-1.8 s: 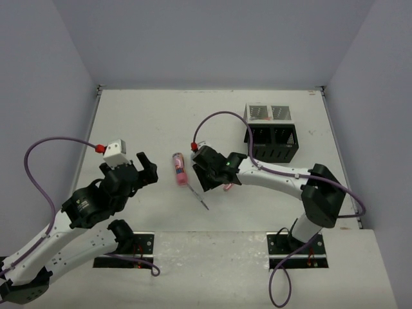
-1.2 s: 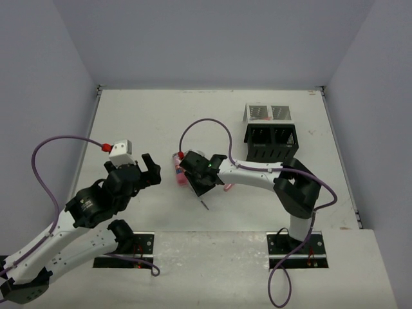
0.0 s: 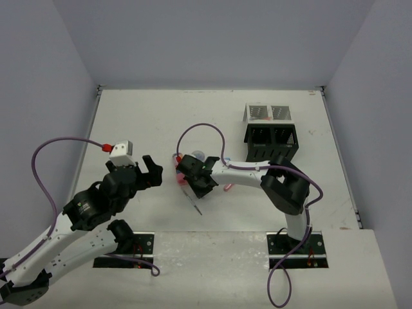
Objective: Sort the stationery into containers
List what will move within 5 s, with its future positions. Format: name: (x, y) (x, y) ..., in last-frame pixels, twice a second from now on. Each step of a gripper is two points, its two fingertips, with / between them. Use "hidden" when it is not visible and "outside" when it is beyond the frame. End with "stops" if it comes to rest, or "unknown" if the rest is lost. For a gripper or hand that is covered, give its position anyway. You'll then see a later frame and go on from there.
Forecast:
thin clear pen: (192, 201) (184, 206) (177, 211) (172, 216) (170, 217) (170, 217) (172, 214) (173, 204) (171, 205) (170, 204) (176, 189)
robot's left gripper: (137, 170)/(161, 167) (135, 174)/(159, 168) (144, 199)/(165, 187) (153, 211)/(172, 198) (157, 215)/(171, 206) (167, 212)/(169, 211) (169, 211)/(169, 211) (169, 199)/(169, 199) (162, 207)/(162, 207) (164, 205)/(164, 205) (169, 193)/(169, 193)
robot's right gripper: (201, 196)/(203, 194) (204, 194)/(206, 193) (214, 183)/(215, 183) (223, 179)/(224, 178) (224, 174)/(226, 174) (225, 177)/(227, 176) (224, 178)/(226, 178) (225, 178)/(226, 177) (225, 177)/(227, 176) (227, 175)/(228, 175) (229, 179)/(229, 179)

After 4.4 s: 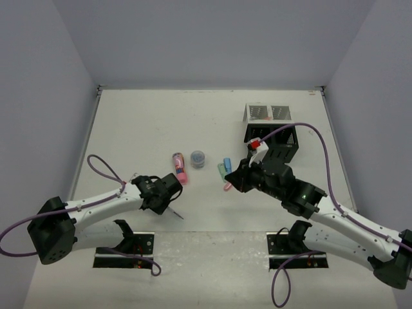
thin clear pen: (169, 208) (175, 193) (182, 181) (191, 176) (198, 201) (202, 207) stops
clear pen cap: hidden hidden (229, 174) (237, 174) (253, 172) (260, 173) (262, 173) stops
robot's left gripper: (164, 205)/(164, 205) (166, 200)/(166, 200) (177, 175)/(177, 175) (192, 172)/(193, 172) (207, 199)/(207, 199) (206, 207)/(206, 207) (205, 206)/(207, 209) (198, 190)/(209, 206) (186, 171)/(211, 173) (186, 202)/(204, 189) (199, 208)/(211, 197)
robot's right gripper: (226, 176)/(227, 175) (228, 182)/(229, 182) (224, 175)/(225, 175) (238, 173)/(240, 173) (254, 170)/(255, 170) (260, 173)/(261, 173) (260, 173)/(262, 173) (261, 173)/(262, 173) stops

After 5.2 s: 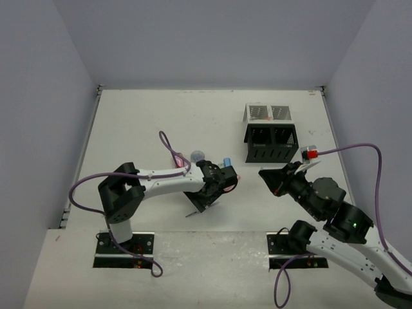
thin clear pen: (202, 209) (201, 207) (201, 206) (201, 206) (201, 207) (192, 207) (191, 200) (200, 189) (211, 191) (220, 197) (221, 199)
clear pen cap: (261, 170) (261, 170) (261, 170) (261, 170) (262, 170) (262, 170) (256, 169) (244, 167) (234, 168) (228, 171) (227, 172)
robot's left gripper: (202, 208)/(214, 197) (202, 208)/(211, 199) (201, 208)/(210, 199) (202, 210)/(210, 202) (203, 209)/(207, 205) (196, 211)/(196, 211) (187, 204)/(187, 204) (206, 192)/(206, 192) (211, 196)/(211, 196) (220, 203)/(220, 203) (222, 204)/(222, 204)
robot's right gripper: (260, 170)/(262, 170) (260, 170)/(261, 170) (260, 170)/(261, 170) (260, 170)/(261, 170) (261, 170)/(262, 170) (261, 170)/(262, 170) (258, 170)/(259, 169) (243, 166)/(244, 165) (230, 171)/(230, 169) (228, 170)/(228, 168) (226, 172)/(226, 170)

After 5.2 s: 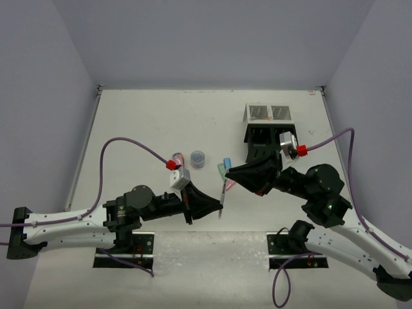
thin clear pen: (222, 199) (223, 199) (222, 199) (223, 198) (223, 197) (223, 194) (223, 192) (222, 189) (224, 187) stops
robot's left gripper: (222, 204)/(222, 204) (222, 204)/(222, 204) (222, 204)/(222, 204) (223, 203)/(223, 203) (223, 200)/(223, 201) (223, 199)/(224, 199) (221, 195)/(222, 195) (223, 194)/(223, 194) (224, 192)/(224, 192) (227, 185)/(231, 193) (232, 190)/(233, 191)
robot's right gripper: (226, 172)/(226, 170) (226, 172)/(226, 171) (226, 175)/(226, 173) (226, 174)/(226, 173) (226, 173)/(226, 171) (223, 171)/(223, 170) (223, 173)/(223, 171) (222, 176)/(224, 170) (220, 180)/(222, 174) stops

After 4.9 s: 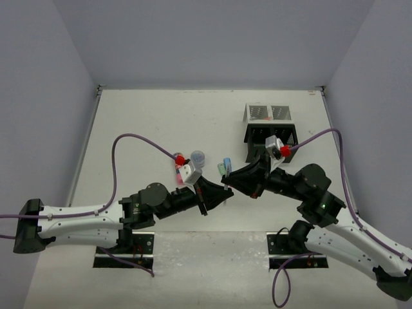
thin clear pen: (227, 186) (227, 185) (228, 189) (228, 189) (226, 180) (232, 163) (238, 146) (243, 132) hidden hidden hidden
clear pen cap: (228, 170) (228, 169) (231, 173) (231, 173) (231, 165) (237, 148) (244, 131) (249, 117) hidden hidden hidden
robot's left gripper: (232, 191)/(233, 191) (233, 191)/(233, 192) (234, 194)/(235, 195) (233, 194)/(234, 195) (226, 187)/(226, 188) (225, 183)/(226, 183) (221, 170)/(233, 188) (188, 170)/(212, 181) (173, 177)/(196, 187) (169, 177)/(191, 188) (153, 175)/(178, 181)
robot's right gripper: (222, 178)/(222, 177) (220, 185)/(226, 164) (222, 168)/(225, 160) (222, 169)/(222, 168) (219, 166)/(219, 165) (216, 166)/(217, 162) (217, 170)/(217, 170) (253, 116)/(255, 117) (265, 91)/(266, 91) (254, 107)/(268, 110) (233, 116)/(252, 115)

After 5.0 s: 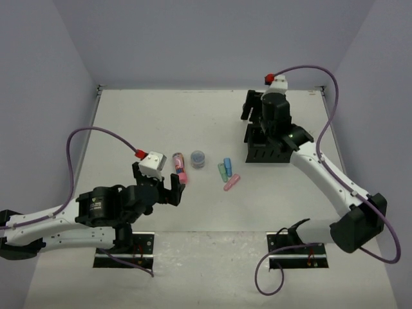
small pink highlighter: (232, 182) (232, 182) (232, 182) (232, 182) (231, 181) (240, 160) hidden hidden hidden hidden hidden
small green highlighter: (223, 173) (223, 173) (223, 173) hidden (218, 162) stops
robot's left gripper: (159, 176)/(183, 184) (135, 175)/(161, 177) (142, 175)/(167, 180) (141, 175)/(166, 180) (135, 175)/(159, 178) (134, 175)/(157, 178) (133, 174)/(155, 177) (130, 175)/(152, 177) (127, 175)/(147, 176) stops
robot's right gripper: (244, 106)/(263, 107) (224, 181)/(241, 181) (221, 179)/(231, 181) (228, 179)/(236, 181) (229, 179)/(234, 181) (237, 157)/(242, 158) (293, 98)/(298, 101) (287, 98)/(291, 100) (283, 107)/(287, 110) (281, 105)/(291, 111) (229, 121)/(243, 123)

